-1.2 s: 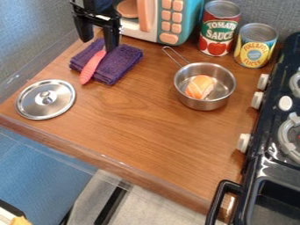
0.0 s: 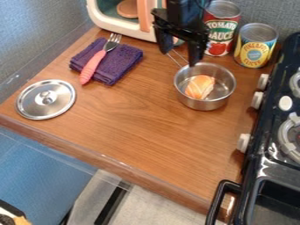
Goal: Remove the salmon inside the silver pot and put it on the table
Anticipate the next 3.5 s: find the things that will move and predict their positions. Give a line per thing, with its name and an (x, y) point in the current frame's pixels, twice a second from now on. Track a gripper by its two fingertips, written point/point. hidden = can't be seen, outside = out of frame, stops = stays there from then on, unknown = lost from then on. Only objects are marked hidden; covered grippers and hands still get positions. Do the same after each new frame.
salmon sushi: (201, 87) (201, 87) (200, 87) (176, 82) (139, 75) (104, 74) (87, 99) (83, 112)
black robot gripper: (165, 53)/(193, 65) (180, 71)/(210, 84) (187, 85)/(212, 97) (167, 80)/(188, 90) (130, 72)/(152, 82) (96, 70)/(118, 81) (80, 96)/(100, 107) (76, 110)/(96, 121)

